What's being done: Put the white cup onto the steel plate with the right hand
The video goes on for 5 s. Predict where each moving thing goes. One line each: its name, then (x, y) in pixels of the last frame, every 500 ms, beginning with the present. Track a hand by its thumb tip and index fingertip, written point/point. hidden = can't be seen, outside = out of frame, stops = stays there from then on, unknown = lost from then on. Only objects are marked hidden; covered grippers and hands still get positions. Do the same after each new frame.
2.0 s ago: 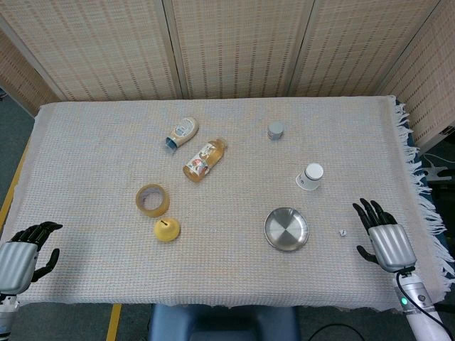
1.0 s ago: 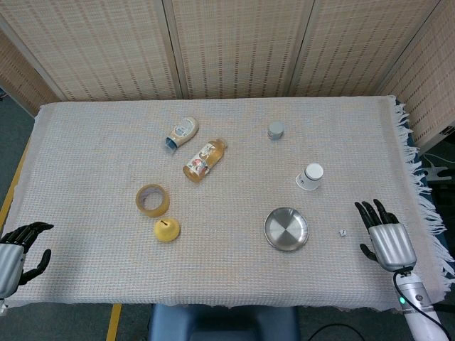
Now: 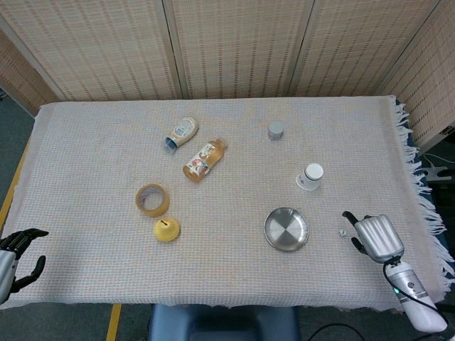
small white die: (343, 233) (343, 233) (343, 233) (343, 233) (343, 233) (343, 233) (343, 235) (333, 234) (314, 232) (302, 233) (299, 232)
right robot hand: (353, 239)/(343, 214) (353, 238)/(346, 220) (353, 239)/(347, 223) (349, 240)/(343, 225) (345, 241)/(340, 229) (345, 240)/(340, 229) (343, 241)/(340, 232) (333, 239)/(331, 231) (314, 237)/(312, 228) (302, 238)/(300, 229) (301, 229)/(290, 208)

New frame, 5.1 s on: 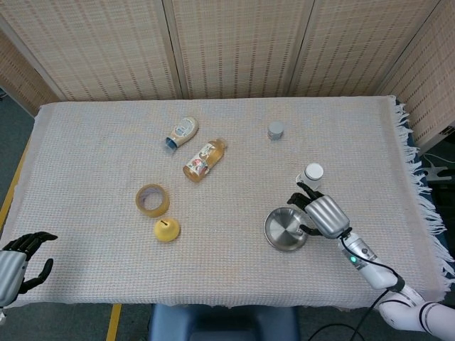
white paper cup: (310, 177) (310, 177) (310, 177) (311, 177) (312, 178) (304, 176) (271, 206) (283, 223) (283, 225) (290, 224) (294, 226)
right robot hand: (301, 227)/(288, 202) (324, 202)/(311, 175) (311, 191)/(302, 170) (309, 186)/(302, 166) (314, 184)/(309, 167) (306, 185)/(302, 168) (275, 212)/(269, 195) (286, 231)/(279, 213) (286, 232)/(278, 215) (292, 232)/(284, 215) (294, 234)/(286, 218)

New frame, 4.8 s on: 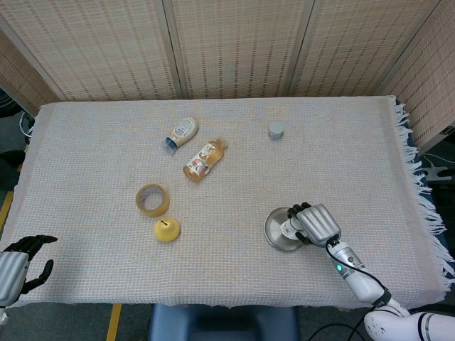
white paper cup: (295, 227) (293, 225) (290, 224) (290, 227) (299, 218) (299, 219) (295, 224) (296, 223) (298, 220) (311, 220) (333, 220)
round steel plate: (286, 229) (289, 229) (288, 229) (289, 229) (295, 225) stops
right robot hand: (296, 234)/(289, 217) (291, 234)/(283, 219) (285, 231)/(278, 218) (282, 238)/(278, 228) (292, 225)/(288, 215) (292, 226)/(288, 216) (288, 232)/(285, 223) (289, 231)/(286, 222) (292, 228)/(289, 219) (304, 227)/(302, 218) (327, 226)/(325, 216)

